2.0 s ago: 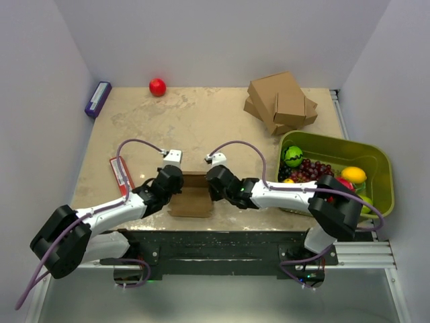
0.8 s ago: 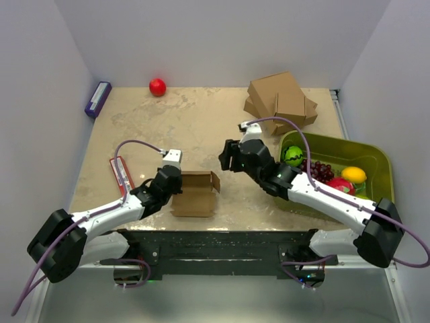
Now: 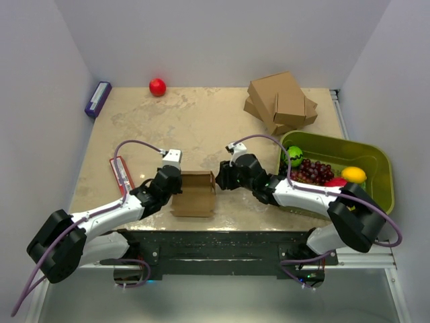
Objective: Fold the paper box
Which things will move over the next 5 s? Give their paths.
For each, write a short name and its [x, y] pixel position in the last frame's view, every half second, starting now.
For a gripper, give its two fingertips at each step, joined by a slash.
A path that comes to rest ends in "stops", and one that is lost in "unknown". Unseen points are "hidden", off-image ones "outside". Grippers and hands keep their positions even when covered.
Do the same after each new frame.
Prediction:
robot's left gripper: [177, 178]/[178, 178] [177, 178]/[178, 178] [176, 179]/[177, 179] [177, 179]/[178, 179] [177, 179]/[178, 179] [177, 179]/[178, 179] [175, 180]/[176, 180] [176, 180]/[177, 180] [171, 179]/[184, 181] [171, 180]/[191, 184] [169, 172]/[185, 172]
robot's right gripper: [215, 180]/[223, 177] [210, 182]/[218, 178] [208, 184]/[216, 179] [206, 183]/[214, 178] [206, 181]/[211, 178] [208, 175]/[210, 175] [209, 174]/[210, 173] [211, 172]/[212, 172] [206, 181]/[226, 174] [209, 179]/[227, 175] [211, 176]/[226, 176]

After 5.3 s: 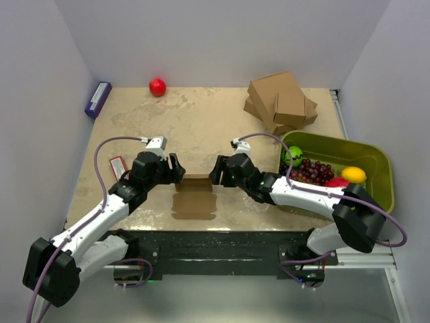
small brown paper box: [194, 196] [194, 196] [193, 196] [193, 196] [193, 196] [193, 196] [199, 190] [203, 184] stops
robot's left gripper: [169, 170]/[184, 170] [171, 173]/[181, 174] [171, 174]/[182, 174] [161, 164]/[180, 166] [147, 160]/[165, 159] [147, 160]/[165, 159] [144, 159]/[163, 159] [144, 168]/[161, 165] [162, 185]/[173, 182] [176, 176]/[186, 175] [197, 169]/[206, 169]
robot's right gripper: [210, 175]/[224, 176] [209, 177]/[221, 177] [206, 175]/[220, 175] [193, 177]/[209, 165] [184, 184]/[193, 169] [192, 176]/[194, 173] [210, 177]/[213, 176] [209, 181]/[223, 179] [226, 176]/[240, 175] [221, 188]/[234, 185] [213, 196]/[227, 191]

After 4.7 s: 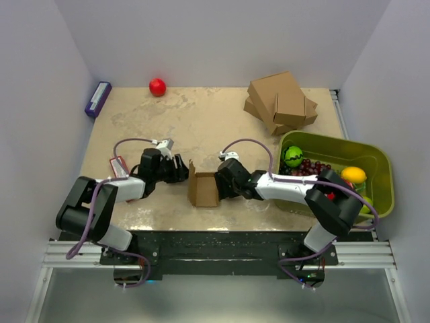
small brown paper box: [204, 186] [204, 186] [204, 186] [204, 186] [204, 186] [204, 186] [203, 185] [203, 184] [203, 176] [204, 165] [204, 165]
robot's left gripper: [183, 174]/[192, 173] [197, 164]/[207, 164] [168, 146]/[183, 145] [167, 171]/[181, 173] [173, 186]/[186, 187] [178, 188]/[184, 189] [181, 189]/[183, 190] [181, 188]/[181, 188] [182, 177]/[182, 177] [187, 157]/[187, 157] [189, 157]/[189, 157]
robot's right gripper: [219, 193]/[233, 189] [212, 194]/[229, 188] [221, 170]/[235, 162] [211, 168]/[221, 157] [208, 169]/[217, 158] [207, 169]/[213, 161] [209, 167]/[212, 164] [210, 165]/[211, 165] [212, 159]/[212, 159] [218, 149]/[218, 149] [220, 154]/[220, 154]

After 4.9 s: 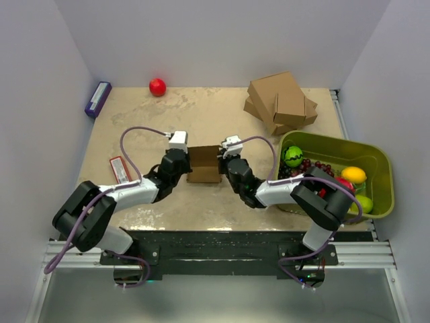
small brown paper box: [204, 164] [206, 168] [207, 177] [209, 185] [210, 187] [210, 187] [209, 188] [208, 192] [208, 199] [208, 199] [209, 203]
robot's left gripper: [188, 156]/[188, 156] [191, 162]/[191, 162] [190, 172]/[190, 172] [192, 179]/[194, 180] [182, 184]/[197, 188] [180, 181]/[198, 186] [190, 168]/[203, 172] [201, 175]/[208, 177] [198, 186]/[204, 188] [194, 181]/[200, 183] [197, 199]/[202, 201]
robot's right gripper: [219, 152]/[219, 152] [221, 161]/[221, 161] [212, 164]/[228, 161] [214, 172]/[233, 169] [213, 172]/[232, 170] [211, 169]/[228, 167] [212, 173]/[225, 171] [210, 180]/[220, 179] [208, 183]/[217, 182] [207, 182]/[214, 181] [210, 196]/[216, 195]

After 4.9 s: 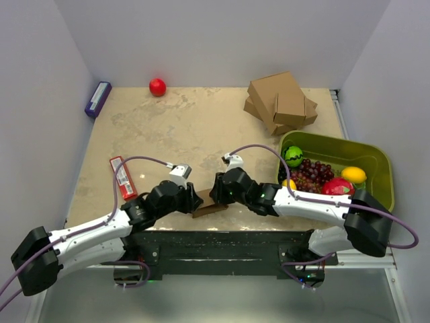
small brown paper box: [208, 202] [211, 209] [214, 217] [215, 220] [218, 227] [218, 229] [218, 229] [218, 230] [217, 230] [214, 223] [207, 202]
robot's left gripper: [197, 198]/[202, 200] [194, 205]/[199, 206] [190, 201]/[203, 204] [189, 207]/[203, 208] [187, 221]/[200, 221] [190, 221]/[203, 220] [192, 223]/[204, 223] [193, 228]/[204, 228] [198, 227]/[204, 228] [197, 223]/[201, 223] [189, 200]/[193, 200]
robot's right gripper: [210, 194]/[216, 193] [210, 201]/[216, 200] [211, 202]/[221, 200] [211, 206]/[230, 201] [219, 220]/[237, 215] [219, 220]/[238, 217] [224, 225]/[243, 224] [227, 232]/[242, 232] [228, 231]/[236, 231] [226, 225]/[233, 225] [217, 202]/[222, 201]

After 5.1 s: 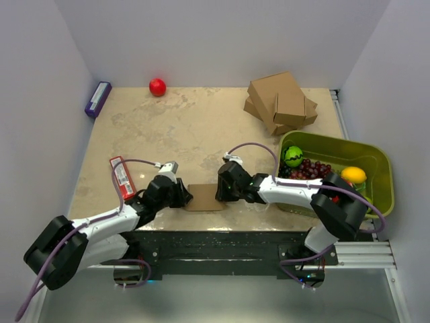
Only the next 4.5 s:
small brown paper box: [205, 197] [206, 189] [206, 186] [205, 187] [204, 187] [203, 188] [202, 188] [203, 185] [203, 185] [201, 196]
robot's left gripper: [188, 196]/[192, 196] [188, 186]/[201, 187] [184, 187]/[200, 188] [181, 184]/[197, 185] [178, 185]/[194, 185] [180, 192]/[195, 190] [188, 192]/[198, 190] [193, 188]/[196, 187] [195, 187]/[197, 185] [192, 201]/[193, 198]
robot's right gripper: [216, 197]/[222, 197] [207, 188]/[225, 186] [209, 187]/[227, 186] [212, 186]/[224, 186] [220, 186]/[220, 186] [221, 186]/[221, 186] [219, 186]/[220, 186] [216, 183]/[224, 185] [199, 193]/[212, 177] [201, 222]/[210, 202]

